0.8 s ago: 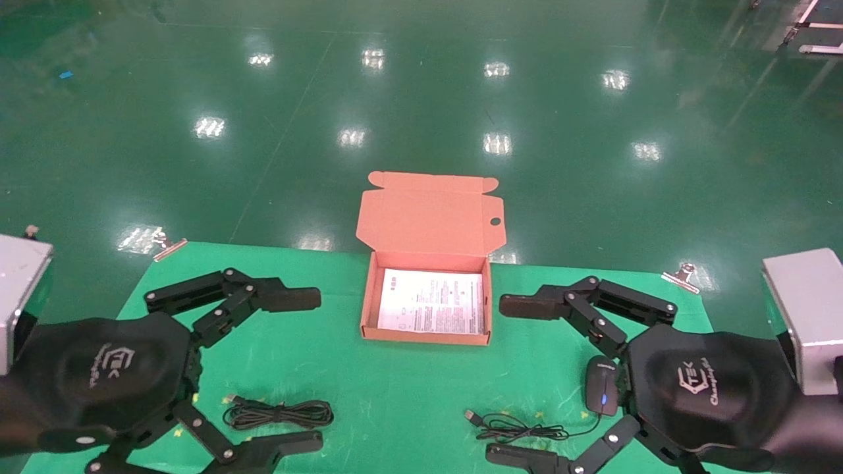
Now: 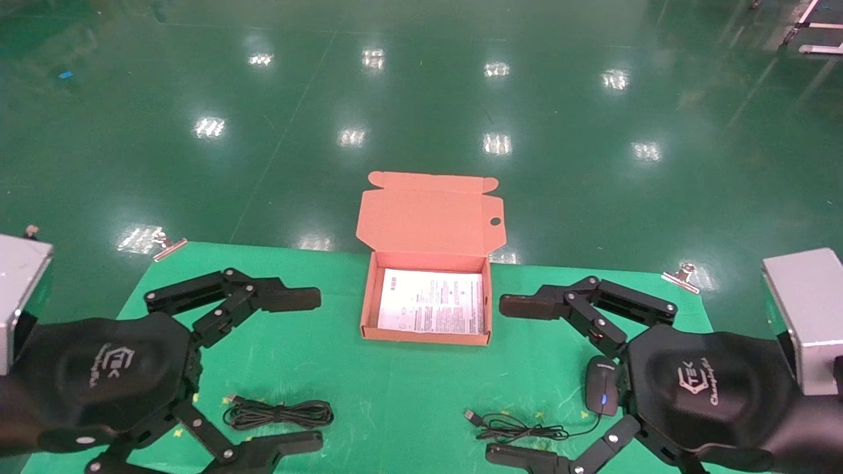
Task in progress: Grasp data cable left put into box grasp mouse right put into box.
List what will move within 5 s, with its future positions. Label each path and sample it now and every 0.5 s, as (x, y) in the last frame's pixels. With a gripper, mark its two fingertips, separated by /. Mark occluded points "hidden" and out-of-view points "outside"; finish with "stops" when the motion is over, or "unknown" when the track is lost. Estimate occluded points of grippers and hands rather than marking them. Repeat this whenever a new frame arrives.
black bundled data cable: (278, 413) (278, 413) (278, 413) (278, 413) (278, 413) (278, 413) (278, 413) (279, 413) (271, 399) (256, 374) (247, 344)
black wired mouse: (601, 386) (601, 386) (601, 386) (601, 386) (601, 386) (601, 386) (601, 386) (601, 386) (603, 371) (607, 346) (598, 318)
robot's left gripper: (307, 426)/(308, 311) (312, 444)/(314, 331) outside/(325, 383) (269, 463)/(296, 393) (271, 446)/(291, 389) (275, 441)/(282, 390) (266, 439)/(272, 390) (269, 435)/(274, 394) (272, 428)/(275, 403) (266, 420)/(267, 411) (255, 314)/(255, 307)
robot's right gripper: (512, 432)/(516, 322) (512, 440)/(516, 331) (529, 464)/(514, 373) (572, 446)/(535, 388) (571, 453)/(541, 400) (550, 450)/(530, 399) (550, 448)/(531, 399) (547, 445)/(531, 403) (541, 437)/(532, 412) (547, 406)/(545, 398) (536, 235)/(537, 232)

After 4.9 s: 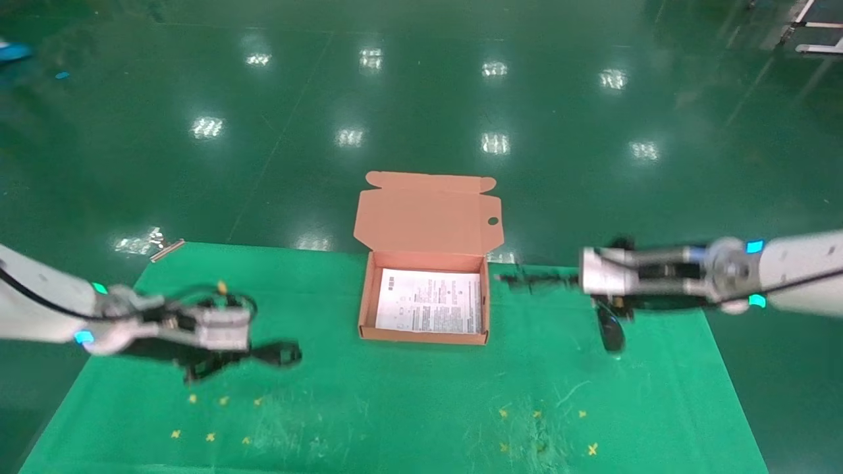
black bundled data cable: (245, 354) (253, 306) (262, 257) (264, 222) (241, 237) (227, 246) (256, 254) (340, 261) (411, 259) (428, 278) (427, 295)
black wired mouse: (610, 327) (551, 285) (491, 243) (438, 221) (407, 280) (392, 316) (399, 317) stops
robot's left gripper: (251, 345)/(252, 338) (287, 208)/(287, 201) (286, 193)/(286, 185) (237, 245)/(237, 238) (216, 256)/(216, 249) (216, 257)/(216, 250) (250, 265)/(250, 259) (355, 264)/(356, 258) (410, 265)/(410, 259) (411, 269)/(411, 261) (387, 227)/(387, 208)
robot's right gripper: (550, 276)/(550, 273) (455, 120)/(456, 117) (430, 110)/(431, 106) (412, 174)/(412, 171) (382, 236)/(382, 233) (414, 285)/(415, 282) (436, 286)/(438, 280) (526, 251)/(534, 229) (579, 252)/(596, 212) (583, 255)/(602, 208) (558, 202)/(578, 150)

